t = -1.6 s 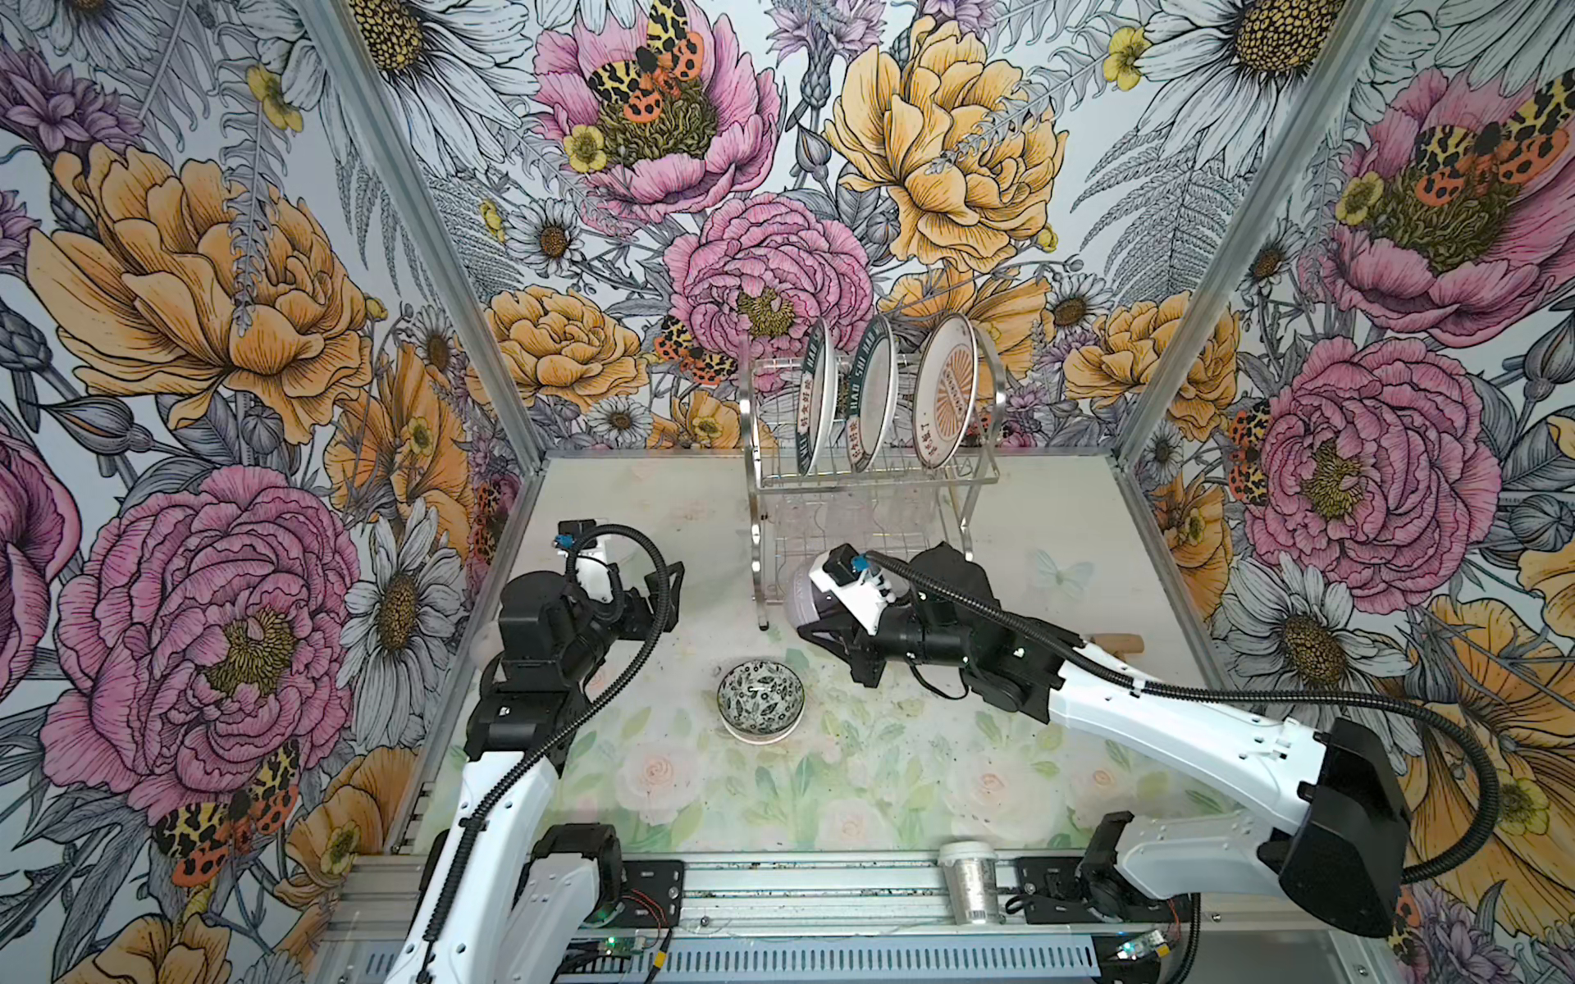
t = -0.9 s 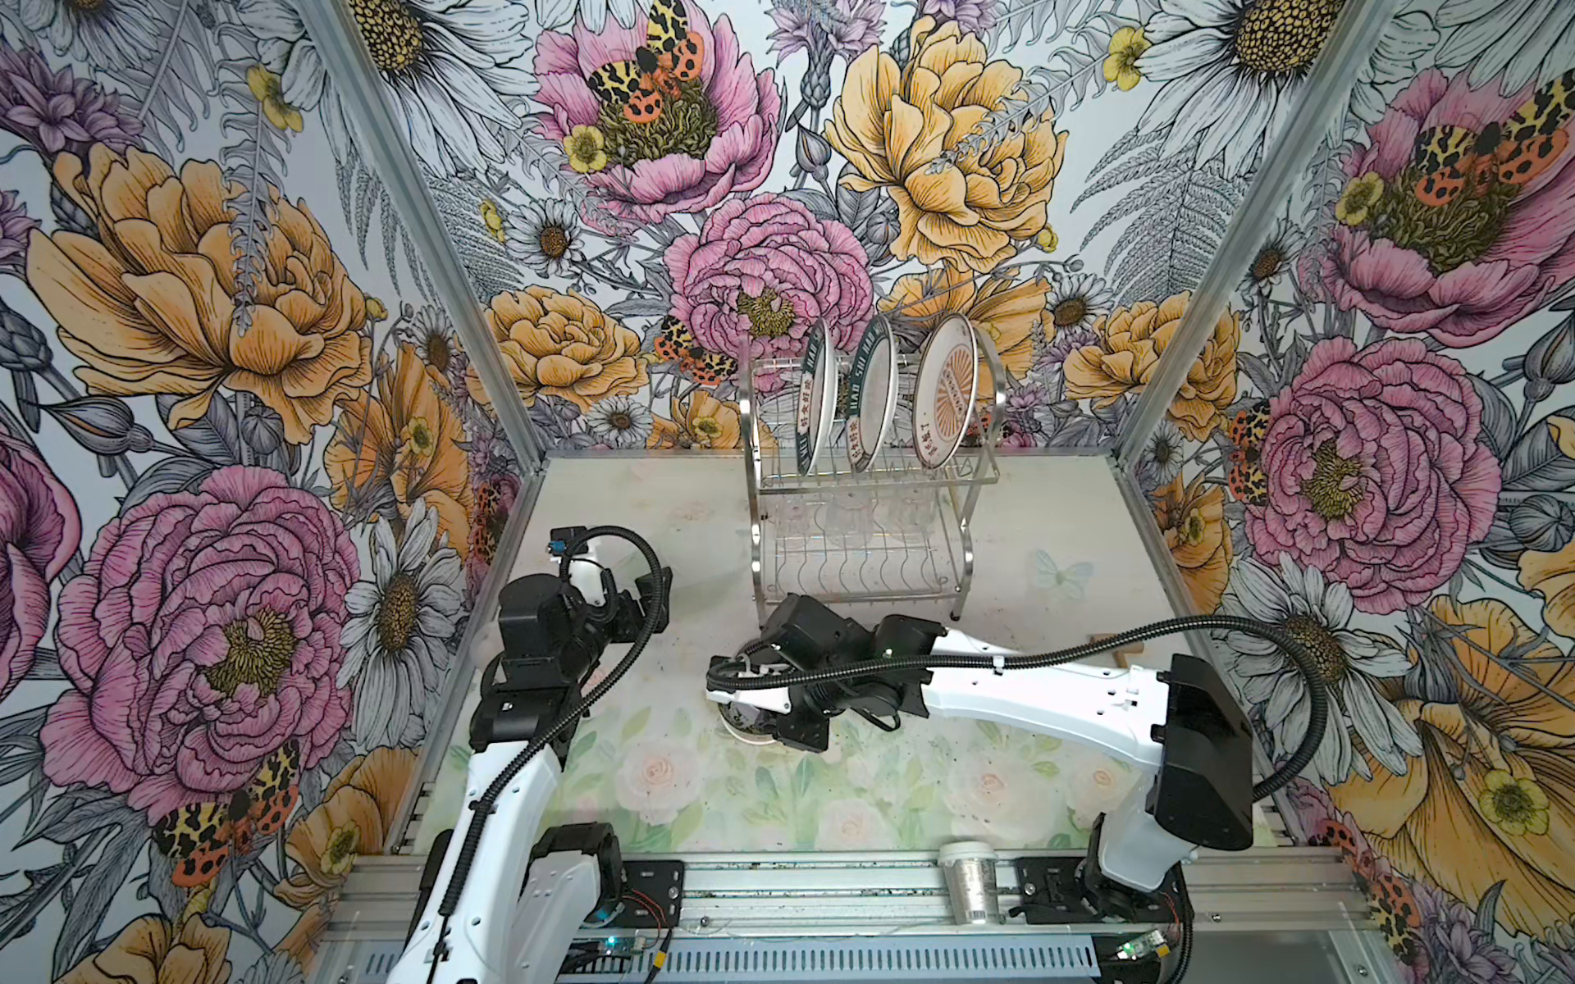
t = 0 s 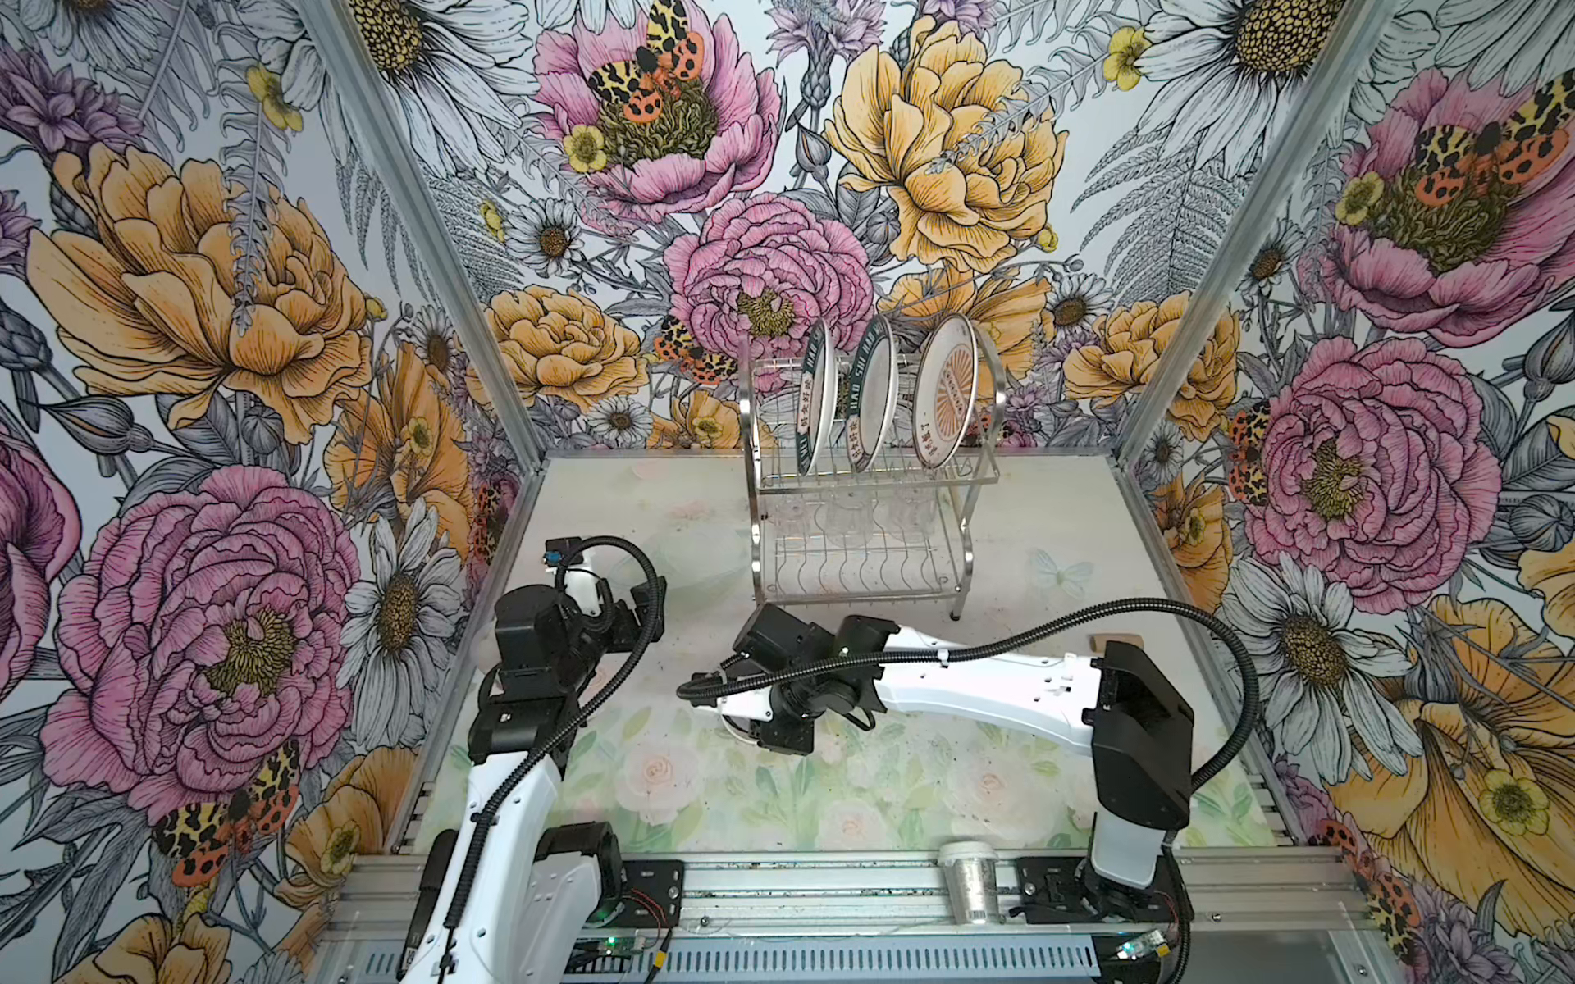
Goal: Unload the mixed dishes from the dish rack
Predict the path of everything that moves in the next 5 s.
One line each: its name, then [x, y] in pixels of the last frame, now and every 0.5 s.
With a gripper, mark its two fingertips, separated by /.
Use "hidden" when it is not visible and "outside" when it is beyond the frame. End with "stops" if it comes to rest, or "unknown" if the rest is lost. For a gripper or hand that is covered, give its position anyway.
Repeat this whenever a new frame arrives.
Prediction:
robot's left gripper: [600, 588]/[662, 582] [601, 588]/[663, 583] [601, 589]/[663, 583] [601, 589]/[663, 583] [604, 585]/[665, 581] [640, 531]/[703, 549] [738, 450]/[805, 480] [786, 412]/[841, 433] [798, 409]/[833, 420] [810, 414]/[827, 419] [813, 415]/[819, 416]
robot's right gripper: [753, 735]/[754, 729] [754, 738]/[754, 730] [748, 742]/[750, 721] [735, 728]/[739, 698] [735, 668]/[753, 628] [804, 606]/[858, 558] [886, 584]/[948, 557] [933, 564]/[992, 542] stops

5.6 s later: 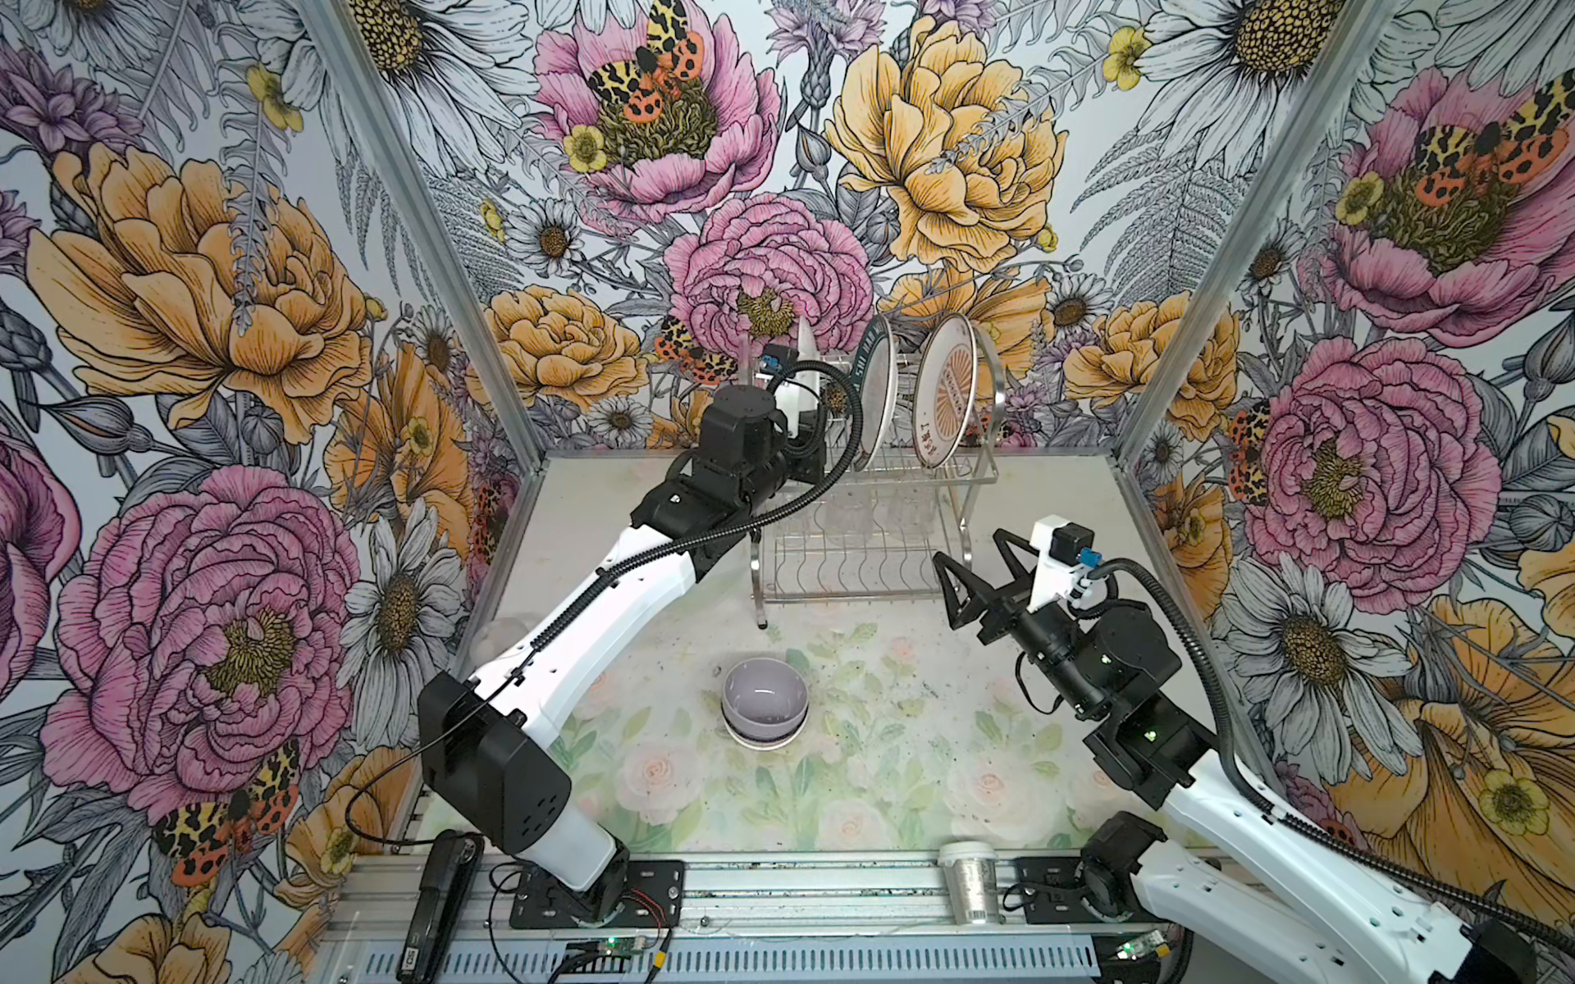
white plate with green rim: [807, 391] [805, 376] [796, 339] [797, 371] [819, 487] [813, 567] [813, 617] [822, 621] [828, 624] [831, 627] [844, 617]
robot's left gripper: [813, 414]/[819, 415] [812, 399]/[818, 400] [806, 374]/[812, 375] [787, 392]/[793, 395] [800, 542]/[805, 548] [784, 635]/[788, 643] [793, 670]/[794, 677] [801, 663]/[801, 668] [808, 664]/[807, 669] [810, 665]/[809, 670] [808, 627]/[810, 683]
robot's right gripper: [938, 555]/[994, 534] [936, 553]/[993, 534] [936, 552]/[992, 533] [944, 550]/[999, 536] [954, 554]/[1006, 556] [970, 558]/[1020, 570] [943, 562]/[979, 574] [894, 590]/[921, 605] [883, 603]/[896, 611] [882, 611]/[886, 614] [900, 602]/[902, 603]

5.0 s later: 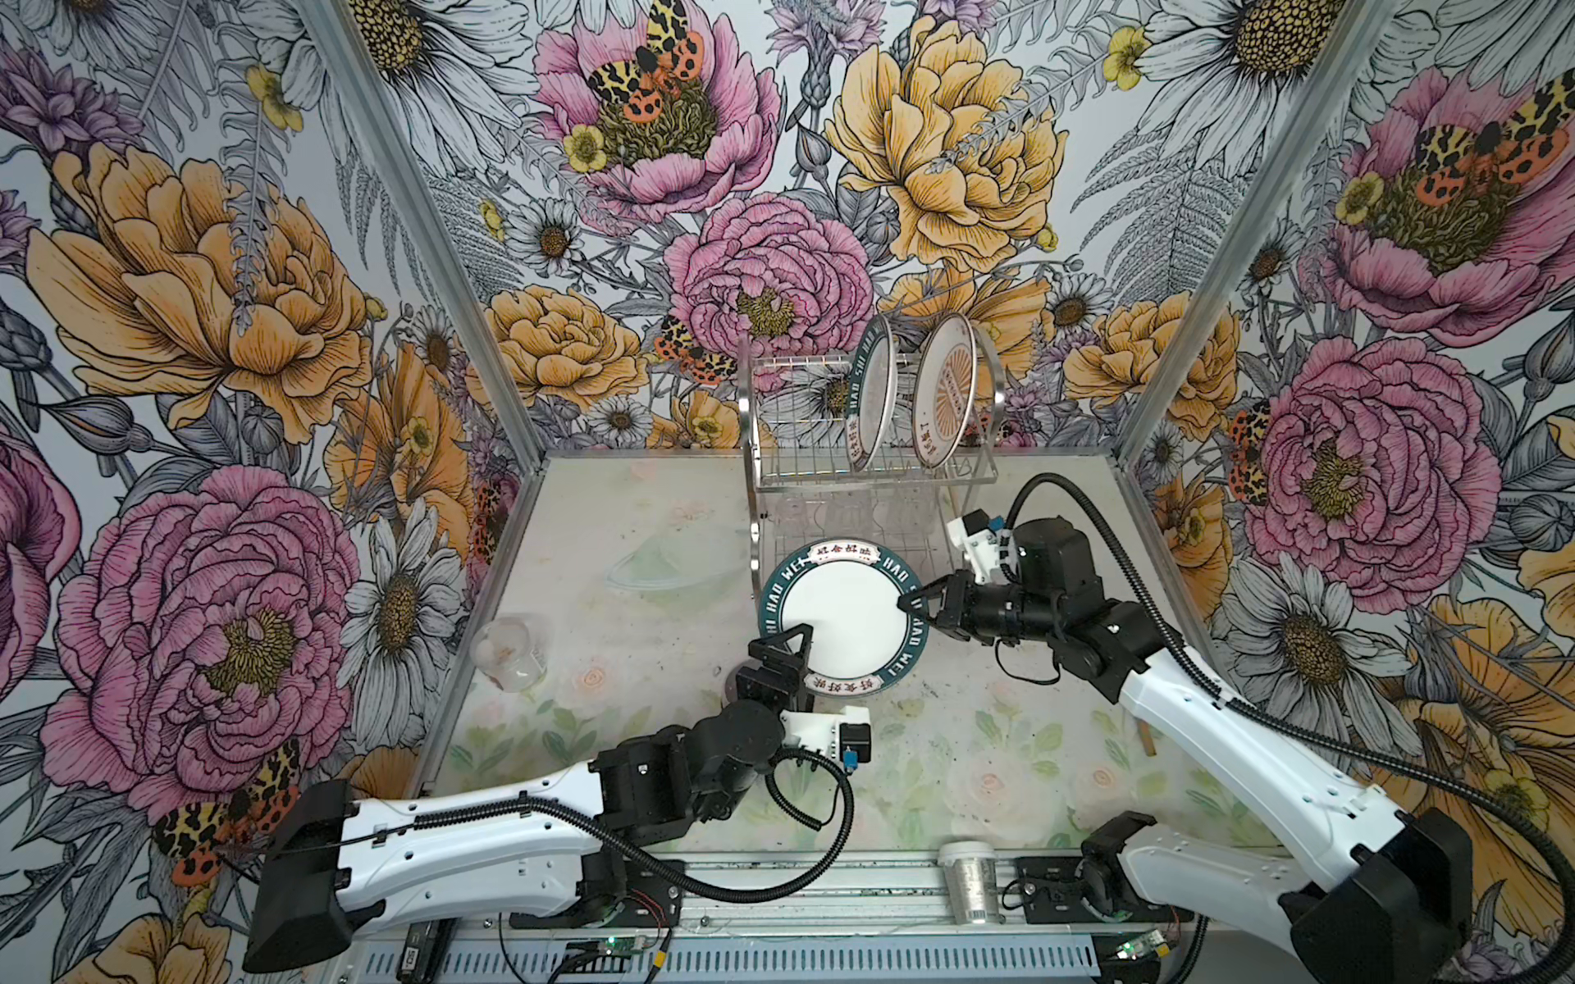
white plate with green rim: [844, 617] [916, 617] [920, 681] [920, 692] stops
robot's left gripper: [808, 627]/[810, 683] [742, 576]/[802, 650] [725, 588]/[783, 648] [753, 610]/[800, 669] [758, 616]/[803, 674] [758, 616]/[804, 674] [759, 616]/[805, 673] [751, 580]/[804, 636] [746, 481]/[815, 525] [796, 441]/[861, 476] [843, 409]/[895, 434]
robot's right gripper: [900, 602]/[902, 603] [973, 612]/[974, 613] [972, 672]/[975, 674] [969, 682]/[972, 684] [961, 684]/[963, 685] [957, 692]/[965, 696] [950, 690]/[970, 702] [959, 671]/[1003, 698] [985, 622]/[1036, 636] [1001, 582]/[1058, 577] [985, 559]/[1037, 544]

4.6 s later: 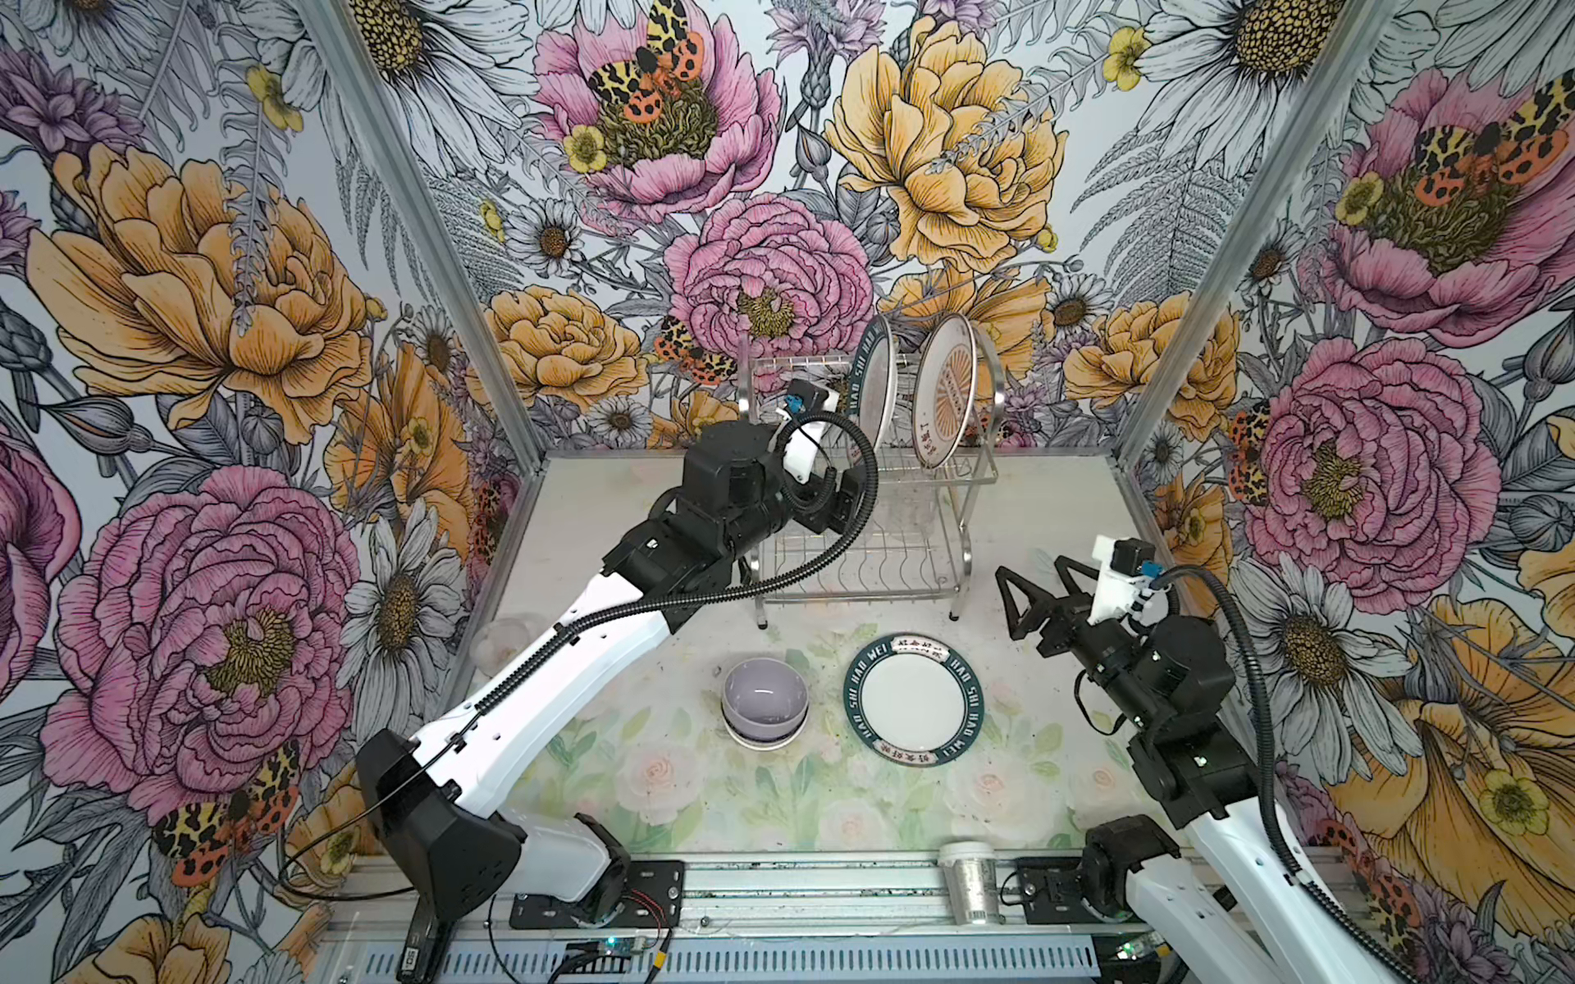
white plate with green rim: [871, 394] [871, 394] [871, 394] [871, 394] [871, 394] [871, 393] [869, 386] [869, 383] [871, 368] [855, 355] [888, 501]
robot's left gripper: [810, 433]/[872, 466] [853, 408]/[901, 430] [866, 408]/[892, 417] [875, 403]/[899, 411] [884, 414]/[901, 420] [887, 415]/[897, 418] [886, 415]/[892, 417] [887, 414]/[892, 416] [886, 400]/[891, 401] [855, 405]/[860, 408] [864, 576]/[867, 582]

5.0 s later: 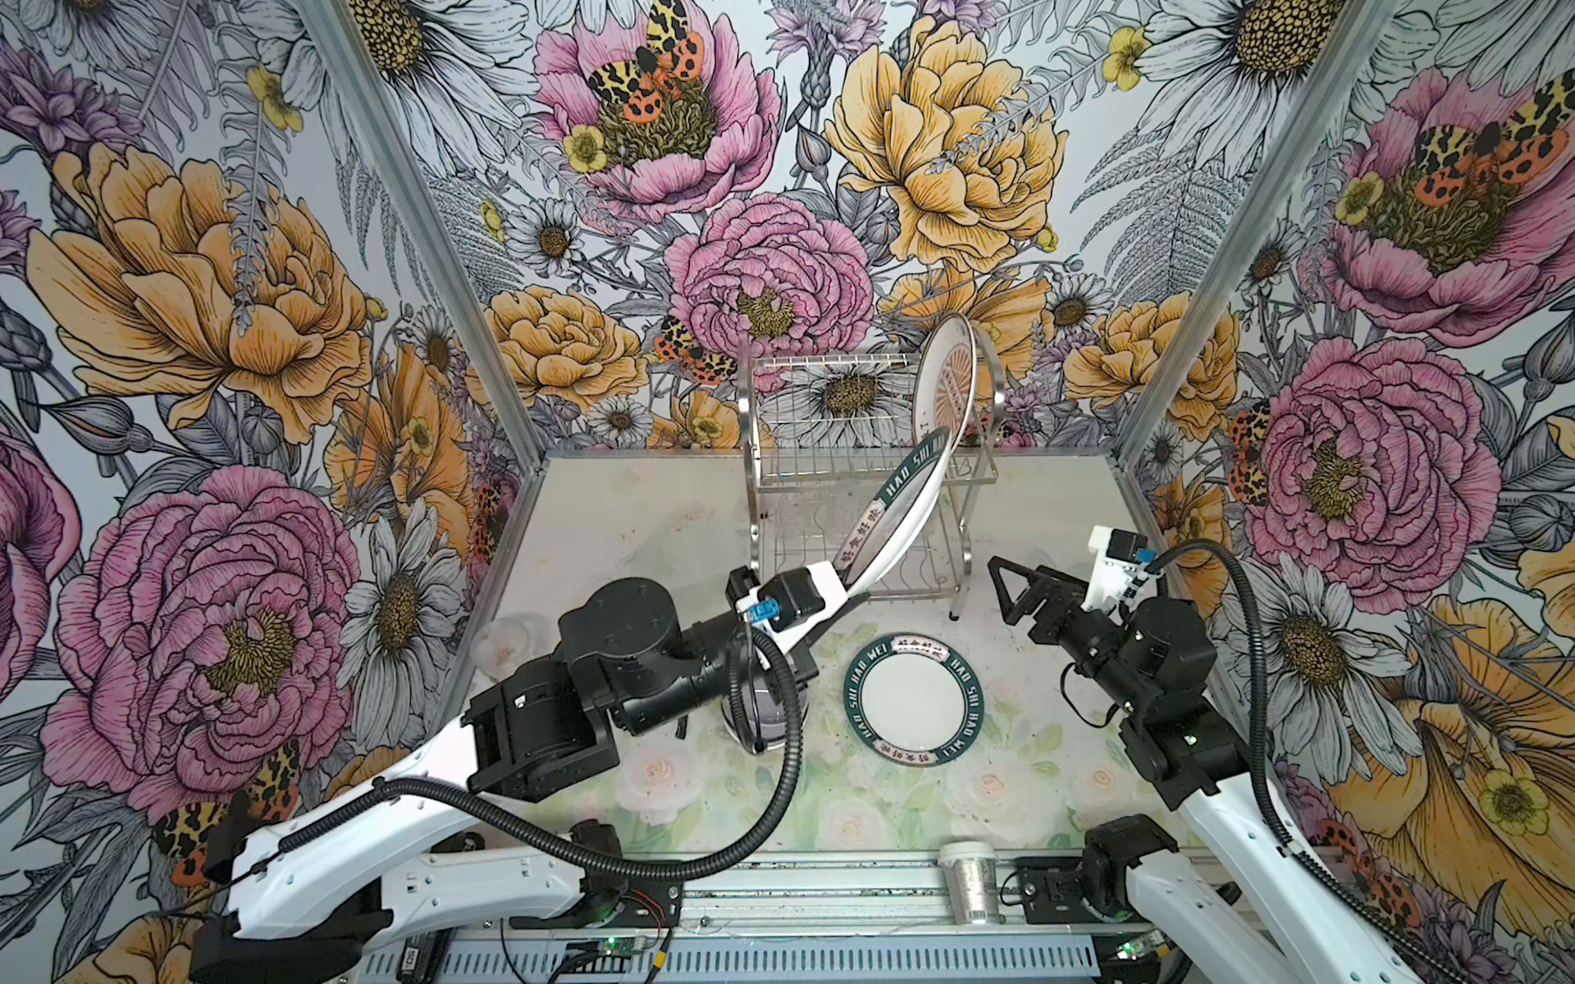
white plate with green rim: [891, 512] [849, 615] [833, 650] [841, 638] [851, 645] [858, 642] [914, 621] [918, 664] [920, 685] stops
robot's left gripper: [863, 587]/[867, 593] [835, 683]/[837, 689] [812, 708]/[812, 713] [822, 694]/[821, 697] [830, 699]/[828, 703] [839, 679]/[833, 714] [816, 600]/[861, 681] [774, 594]/[825, 666] [773, 622]/[820, 685] stops
robot's right gripper: [991, 561]/[1035, 570] [969, 581]/[997, 602] [935, 602]/[954, 621] [908, 627]/[923, 640] [901, 640]/[909, 646] [905, 641]/[907, 642] [963, 625]/[965, 626] [967, 663]/[969, 664] [969, 686]/[972, 687] stops

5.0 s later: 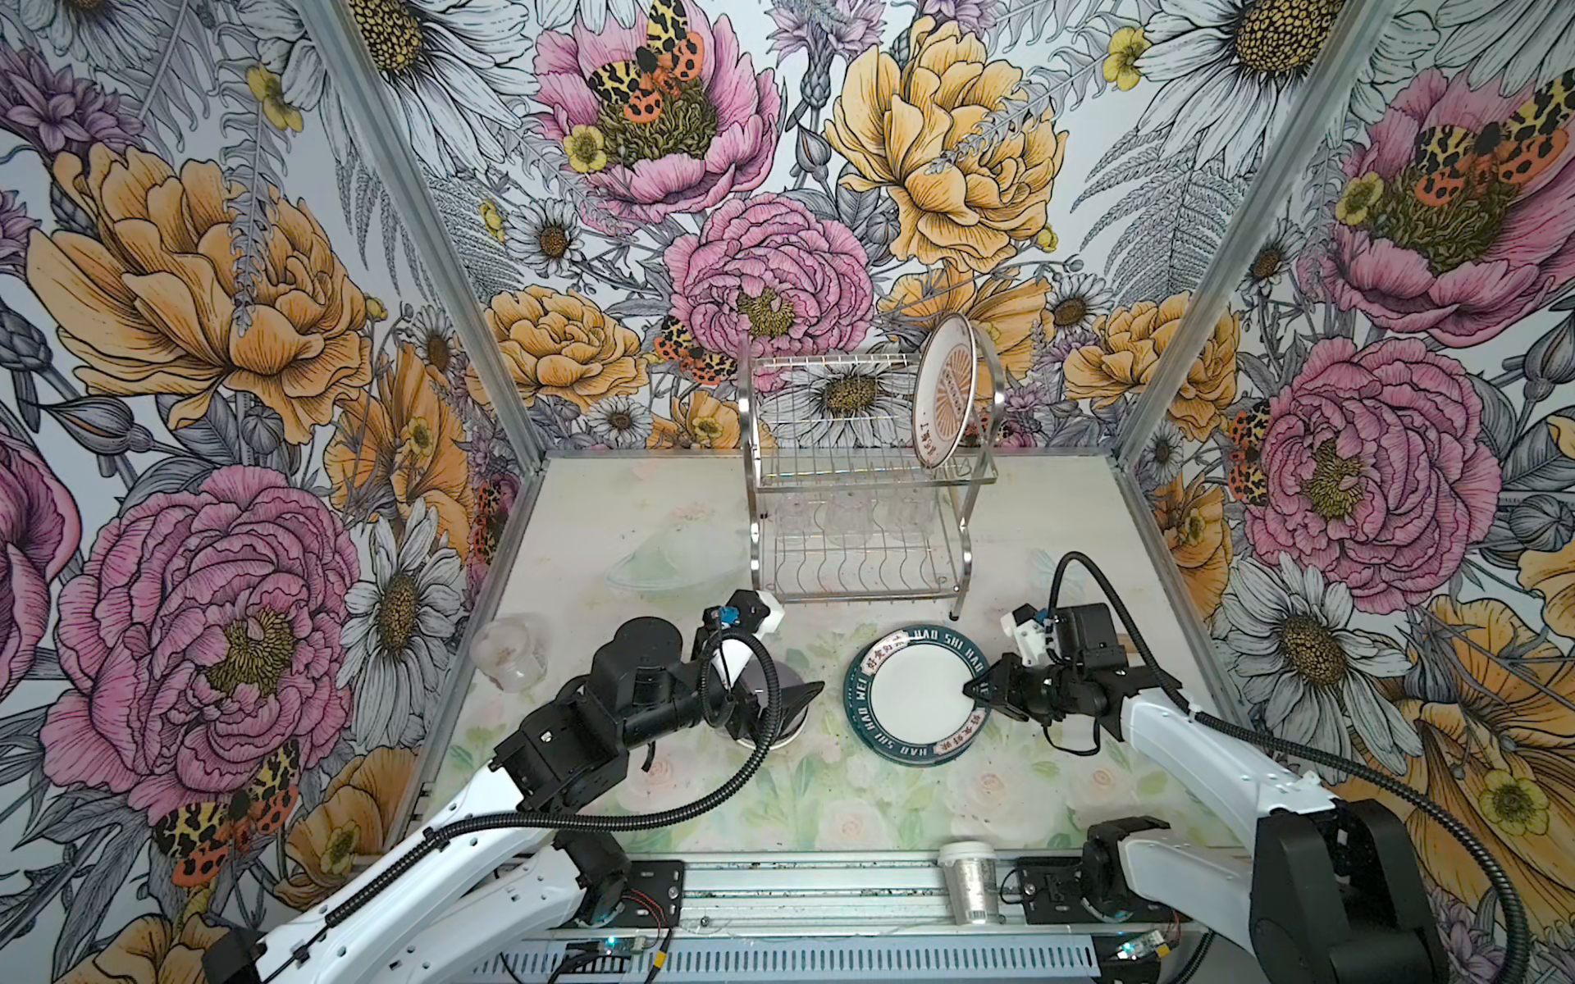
robot's left gripper: [774, 623]/[820, 684] [774, 623]/[820, 684] [774, 623]/[821, 684] [774, 622]/[822, 682] [776, 622]/[823, 681] [778, 617]/[825, 676] [779, 591]/[831, 646] [811, 506]/[875, 554] [893, 450]/[959, 493] [940, 435]/[985, 460] [946, 432]/[975, 445]
robot's right gripper: [963, 690]/[968, 692] [959, 687]/[973, 695] [959, 685]/[982, 699] [962, 687]/[989, 702] [959, 685]/[991, 698] [956, 685]/[990, 696] [951, 681]/[986, 691] [958, 652]/[1004, 663] [988, 608]/[1050, 611] [1014, 586]/[1080, 572] [1018, 583]/[1087, 566]

